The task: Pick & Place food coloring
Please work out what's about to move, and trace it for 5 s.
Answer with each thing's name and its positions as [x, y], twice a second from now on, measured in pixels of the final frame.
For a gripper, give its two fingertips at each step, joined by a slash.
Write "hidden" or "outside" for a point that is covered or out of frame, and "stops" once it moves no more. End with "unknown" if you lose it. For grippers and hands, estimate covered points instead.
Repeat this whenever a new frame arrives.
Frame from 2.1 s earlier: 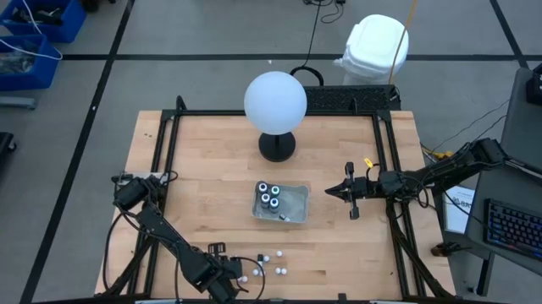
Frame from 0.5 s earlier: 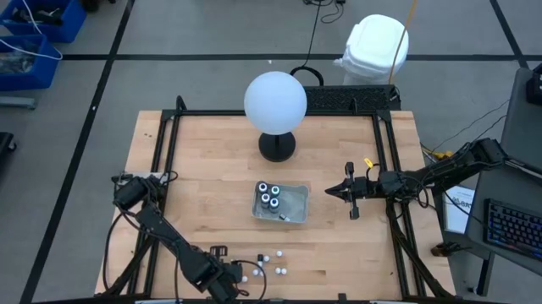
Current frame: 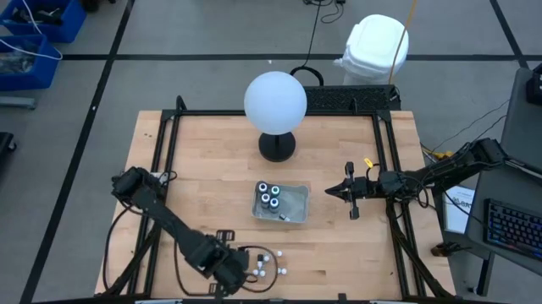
robot's left gripper: [230, 263]/[230, 267] [270, 229]/[269, 233] [295, 192]/[294, 195] [297, 197]/[296, 201] [296, 199]/[296, 202] [296, 199]/[296, 203] [300, 193]/[298, 204] [259, 176]/[259, 189] [211, 190]/[211, 190] [232, 220]/[232, 221] [221, 213]/[221, 213]

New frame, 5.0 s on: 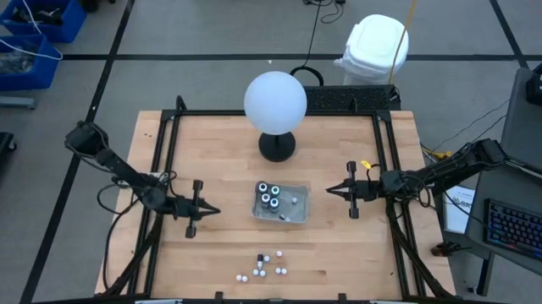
robot's left gripper: [221, 213]/[221, 213] [220, 203]/[220, 204] [221, 201]/[221, 201] [223, 195]/[222, 196] stops
robot's right gripper: [325, 189]/[325, 189] [326, 188]/[326, 188] [326, 188]/[326, 188] [314, 197]/[314, 197] [277, 242]/[277, 242] [273, 259]/[270, 253] [280, 259]/[275, 250] [280, 259]/[275, 251] [279, 258]/[277, 255] [284, 236]/[282, 233] [291, 200]/[290, 197]

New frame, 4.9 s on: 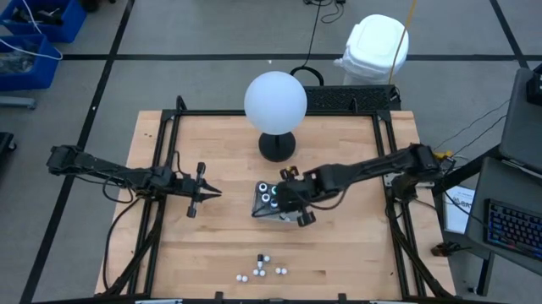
robot's left gripper: [223, 193]/[222, 196] [223, 194]/[222, 196] [223, 194]/[222, 196] [223, 194]/[222, 196] [223, 194]/[222, 196] [223, 194]/[222, 196] [223, 194]/[222, 196] [224, 189]/[223, 191] [224, 183]/[224, 185] [225, 203]/[225, 203] [235, 264]/[234, 266]
robot's right gripper: [286, 202]/[286, 199] [292, 198]/[291, 195] [296, 195]/[295, 192] [294, 196]/[293, 193] [295, 196]/[294, 192] [298, 193]/[297, 185] [324, 201]/[324, 200] [337, 199]/[337, 199] [335, 193]/[335, 193] stops

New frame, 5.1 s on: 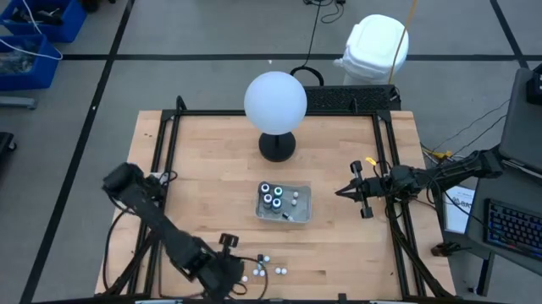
robot's left gripper: [237, 267]/[236, 270] [239, 270]/[237, 282] [244, 274]/[240, 288] [244, 275]/[241, 288] [245, 274]/[241, 288] [244, 271]/[240, 285] [242, 269]/[238, 282] [242, 270]/[240, 284] [240, 275]/[239, 282] [237, 277]/[236, 282] [230, 232]/[230, 236]

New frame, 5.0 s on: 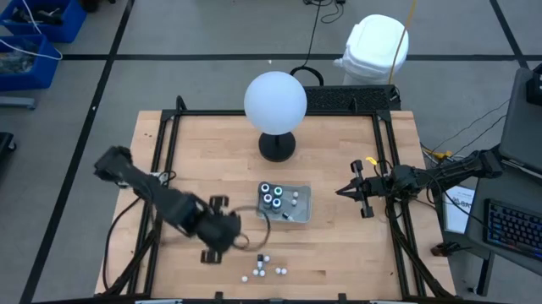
white-capped food coloring bottle: hidden [235, 198] hidden hidden hidden hidden hidden hidden hidden hidden [305, 203]
robot's left gripper: [230, 232]/[230, 236] [235, 196]/[235, 200] [262, 200]/[261, 205] [293, 200]/[292, 204] [301, 193]/[300, 197] [303, 198]/[302, 202] [304, 199]/[303, 202] [305, 195]/[304, 200] [310, 193]/[308, 200] [277, 186]/[274, 193] [223, 176]/[223, 177]
robot's right gripper: [336, 193]/[336, 193] [336, 193]/[336, 193] [333, 183]/[333, 183] [334, 175]/[334, 175] stops

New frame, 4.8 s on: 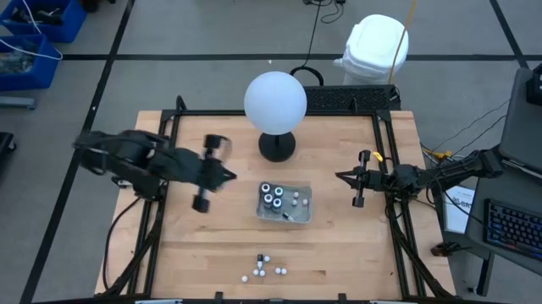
robot's left gripper: [239, 176]/[239, 177] [217, 192]/[217, 192] [215, 187]/[215, 187] [219, 180]/[219, 181] [219, 173]/[219, 173] stops
robot's right gripper: [335, 175]/[335, 175] [335, 174]/[335, 174] [336, 173]/[336, 173] [331, 177]/[331, 177] [304, 214]/[304, 214] [283, 255]/[283, 255] [285, 276]/[284, 269] [284, 276]/[283, 261] [284, 278]/[284, 265] [282, 279]/[281, 266] [280, 276]/[280, 262]

